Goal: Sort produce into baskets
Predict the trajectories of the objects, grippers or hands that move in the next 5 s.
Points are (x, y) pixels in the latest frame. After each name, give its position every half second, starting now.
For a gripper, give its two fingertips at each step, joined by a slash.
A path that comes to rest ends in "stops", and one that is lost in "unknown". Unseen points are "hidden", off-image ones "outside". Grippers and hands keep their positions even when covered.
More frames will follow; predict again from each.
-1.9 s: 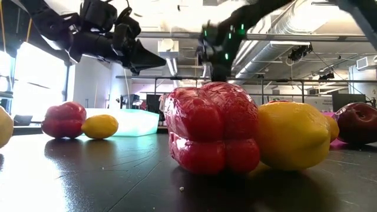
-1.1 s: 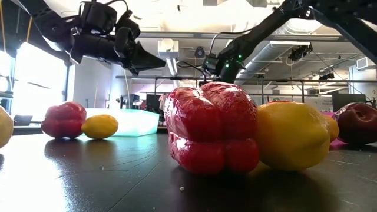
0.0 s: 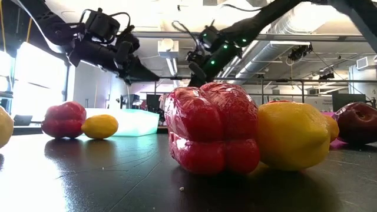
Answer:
light blue plastic basket: (120, 122) (120, 122) (119, 122) (118, 122) (122, 122) (131, 122) (132, 122) (128, 122) (122, 122) stops
robot's left gripper: (159, 80)/(159, 80) (148, 99)/(148, 99) (145, 113)/(145, 113) (141, 119)/(141, 119) (138, 114)/(138, 114) (147, 110)/(147, 110) (136, 123)/(136, 123) (117, 121)/(117, 121) (106, 115)/(106, 115) (116, 107)/(116, 107) (124, 83)/(124, 83)
robot's right gripper: (185, 94)/(185, 94) (207, 87)/(207, 87) (210, 81)/(210, 81) (212, 83)/(212, 83) (213, 83)/(213, 83) (213, 84)/(213, 84) (211, 84)/(211, 84) (211, 85)/(211, 85) (212, 87)/(212, 87) (212, 87)/(212, 87) (210, 84)/(210, 84)

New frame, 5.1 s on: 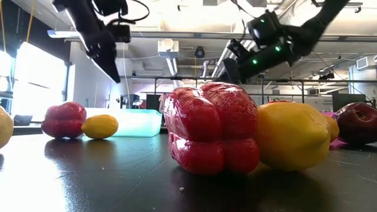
yellow lemon: (100, 127) (100, 127) (99, 127) (99, 127) (104, 126) (140, 103) (184, 76) (201, 57) (203, 52) (204, 50) (206, 46)
robot's left gripper: (119, 82)/(119, 82) (109, 79)/(109, 78) (101, 100)/(105, 100) (98, 120)/(101, 124) (103, 122)/(103, 125) (135, 102)/(135, 101) (187, 75)/(188, 72) (202, 53)/(202, 50) (203, 49)/(204, 46) (202, 50)/(203, 47) (202, 48)/(204, 43)
robot's right gripper: (212, 85)/(212, 85) (214, 84)/(214, 84) (214, 83)/(214, 83) (214, 83)/(214, 83) (214, 83)/(214, 83) (212, 82)/(212, 82) (206, 63)/(209, 72) (195, 36)/(200, 47) (191, 37)/(194, 42) (191, 38)/(194, 42) (195, 32)/(197, 36)

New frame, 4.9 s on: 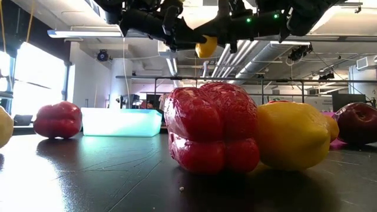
yellow lemon: (206, 46) (206, 45) (204, 55) (205, 45) (207, 37) (210, 30) (210, 29) (211, 29) (220, 35) (257, 78) hidden
robot's left gripper: (203, 47)/(204, 43) (203, 46)/(204, 43) (202, 54)/(203, 51) (202, 46)/(202, 42) (206, 36)/(205, 31) (209, 32)/(208, 28) (208, 29)/(208, 24) (209, 29)/(208, 23) (203, 39)/(202, 31) (202, 50)/(203, 44) (203, 58)/(204, 56)
robot's right gripper: (195, 31)/(197, 36) (195, 31)/(198, 36) (195, 27)/(202, 36) (208, 30)/(215, 40) (206, 34)/(215, 45) (205, 28)/(212, 40) (205, 26)/(211, 37) (206, 29)/(209, 36) (213, 34)/(217, 40) (262, 86)/(269, 89) (277, 116)/(285, 118)

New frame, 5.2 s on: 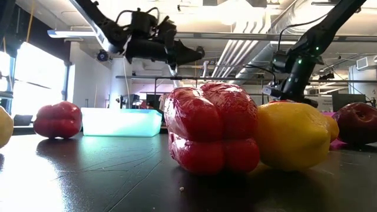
bright red bell pepper: (279, 117) (279, 117) (279, 117) (279, 117) (279, 117) (279, 117) (277, 114) (263, 103) (236, 85) (209, 68) (197, 55)
robot's left gripper: (202, 57)/(202, 55) (197, 61)/(197, 61) (197, 62)/(197, 61) (197, 61)/(197, 61) (197, 61)/(197, 61) (197, 61)/(197, 61) (197, 63)/(197, 63) (192, 59)/(192, 59) (182, 50)/(182, 50) (184, 50)/(182, 44) (184, 53)/(188, 52)
robot's right gripper: (276, 121)/(283, 123) (273, 123)/(283, 125) (270, 120)/(283, 122) (265, 95)/(267, 95) (265, 83)/(266, 85) (274, 91)/(279, 97) (277, 105)/(279, 107) (256, 96)/(256, 96) (211, 58)/(212, 58) (208, 53)/(208, 53) (205, 42)/(205, 42)

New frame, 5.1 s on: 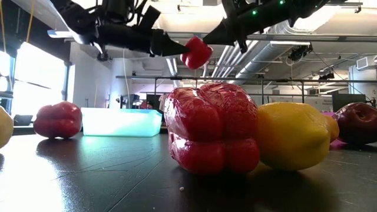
bright red bell pepper: (197, 53) (198, 48) (194, 52) (171, 69) (147, 86) (137, 109) (136, 118) (135, 119) hidden hidden hidden
robot's left gripper: (185, 50)/(190, 50) (185, 51)/(190, 54) (181, 65)/(182, 66) (156, 57)/(156, 57) (131, 41)/(131, 41) (128, 40)/(128, 40) (128, 43)/(128, 43) (128, 44)/(128, 44) (129, 48)/(129, 48) (136, 54)/(136, 54) (136, 49)/(136, 49)
robot's right gripper: (204, 41)/(204, 41) (201, 34)/(201, 34) (203, 40)/(203, 40) (183, 45)/(183, 45) (151, 65)/(151, 65) (138, 98)/(138, 98) (138, 102)/(142, 103) (144, 90)/(144, 90) (159, 84)/(159, 84) (201, 68)/(201, 68) (216, 69)/(216, 69)

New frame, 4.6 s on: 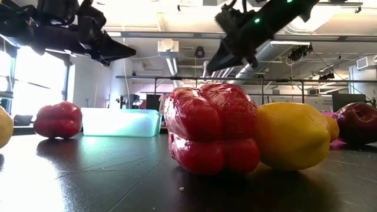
robot's left gripper: (137, 52)/(137, 52) (136, 50)/(136, 50) (142, 66)/(142, 66) (146, 67)/(146, 67) (146, 71)/(146, 71) (147, 72)/(147, 72) (148, 72)/(148, 72) (150, 73)/(150, 73) (160, 78)/(160, 78) (177, 88)/(177, 88) (177, 87)/(177, 87)
robot's right gripper: (208, 70)/(208, 70) (210, 65)/(210, 65) (200, 69)/(200, 69) (213, 88)/(214, 90) (212, 88)/(216, 92) (221, 99)/(223, 100) (225, 100)/(225, 100) (214, 84)/(214, 85) (219, 70)/(218, 72) (212, 56)/(209, 65) (206, 88)/(203, 95)

